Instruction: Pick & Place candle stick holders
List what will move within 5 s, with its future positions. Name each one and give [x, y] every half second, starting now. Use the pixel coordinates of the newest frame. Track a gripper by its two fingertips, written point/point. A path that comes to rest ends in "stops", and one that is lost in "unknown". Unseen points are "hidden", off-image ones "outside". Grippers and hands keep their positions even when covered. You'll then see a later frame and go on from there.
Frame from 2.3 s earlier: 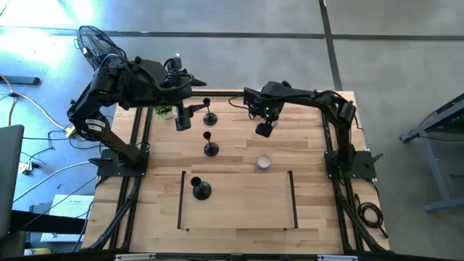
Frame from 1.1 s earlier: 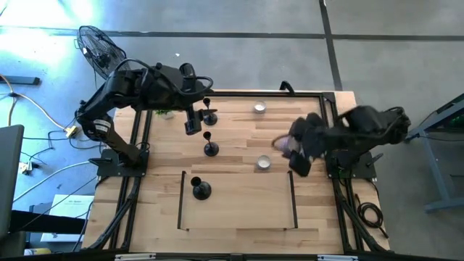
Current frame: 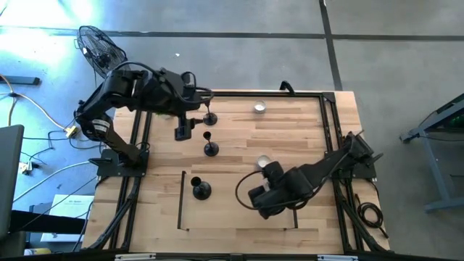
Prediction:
robot's left gripper: [206, 103]/[207, 121] [202, 120]/[198, 137] [196, 121]/[192, 138] [195, 120]/[191, 137] [195, 120]/[191, 137] [196, 122]/[193, 139] [189, 93]/[194, 110] [192, 81]/[199, 95] [197, 69]/[208, 76] [200, 84]/[210, 91] [203, 89]/[212, 96]
robot's right gripper: [263, 191]/[277, 185] [263, 191]/[278, 187] [269, 192]/[284, 187] [263, 194]/[282, 186] [265, 192]/[283, 185] [257, 174]/[274, 168] [266, 154]/[277, 139] [282, 151]/[291, 133] [292, 150]/[300, 131] [293, 135]/[305, 116] [293, 126]/[307, 107]

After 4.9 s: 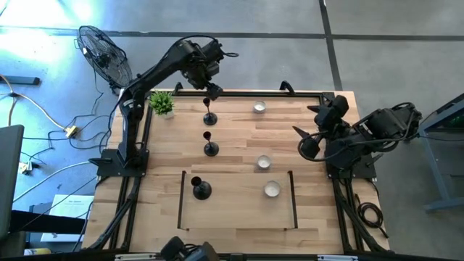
robot's left gripper: [203, 89]/[212, 96] [204, 91]/[213, 99] [206, 94]/[214, 101] [197, 98]/[205, 107] [202, 96]/[210, 104] [202, 97]/[210, 105] [205, 97]/[213, 106] [203, 99]/[210, 107] [203, 99]/[211, 107] [205, 101]/[209, 105] [204, 101]/[207, 106]

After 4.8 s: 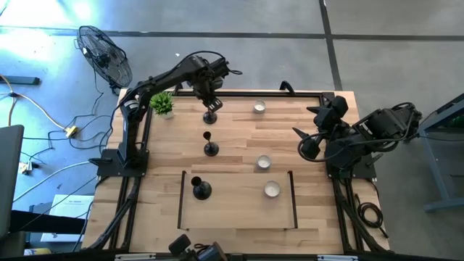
black candlestick holder: [210, 113] [220, 106] [229, 120] [232, 164] [232, 202] [213, 213] [199, 217] [200, 215] [198, 212] [191, 208] [190, 207]
robot's left gripper: [205, 100]/[208, 104] [212, 95]/[215, 100] [217, 102]/[220, 108] [224, 144]/[224, 153] [214, 194]/[212, 204] [193, 201]/[194, 210] [186, 204]/[187, 213] [184, 206]/[186, 214] [185, 202]/[186, 211] [174, 193]/[176, 200] [174, 192]/[176, 200]

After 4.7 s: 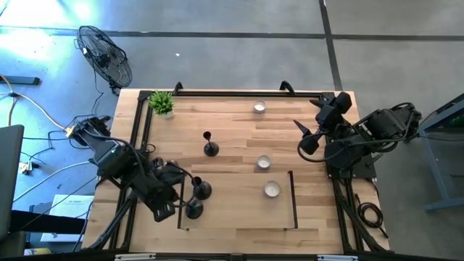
robot's left gripper: [175, 192]/[177, 199] [172, 193]/[174, 202] [172, 192]/[175, 205] [167, 195]/[170, 207] [162, 177]/[165, 188] [162, 122]/[167, 135] [156, 99]/[164, 113] [152, 91]/[162, 105] stops
robot's right gripper: [294, 119]/[309, 101] [294, 120]/[309, 101] [294, 119]/[309, 101] [294, 119]/[309, 101] [294, 119]/[309, 101] [293, 120]/[308, 102] [289, 118]/[305, 100] [286, 111]/[302, 95] [280, 117]/[294, 100] [279, 122]/[291, 101] [273, 133]/[280, 111]

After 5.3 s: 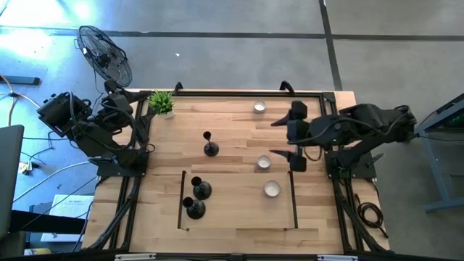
robot's right gripper: [269, 150]/[270, 126] [258, 148]/[264, 128] [271, 111]/[287, 95] [268, 88]/[283, 81] [258, 99]/[270, 89] [251, 107]/[262, 95] [255, 100]/[266, 88] [253, 103]/[264, 93] [253, 109]/[264, 99] [253, 110]/[264, 101] [250, 116]/[261, 106]

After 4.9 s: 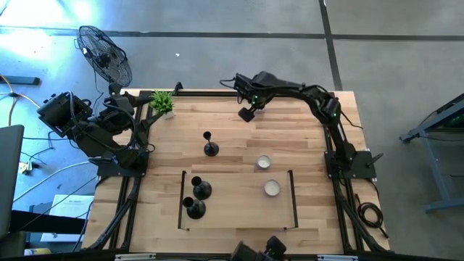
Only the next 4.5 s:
robot's right gripper: [250, 116]/[261, 106] [249, 118]/[258, 107] [246, 115]/[255, 104] [248, 117]/[257, 105] [247, 116]/[256, 105] [246, 118]/[255, 106] [251, 121]/[260, 110] [250, 122]/[258, 111] [253, 120]/[255, 117] [256, 119]/[256, 118]

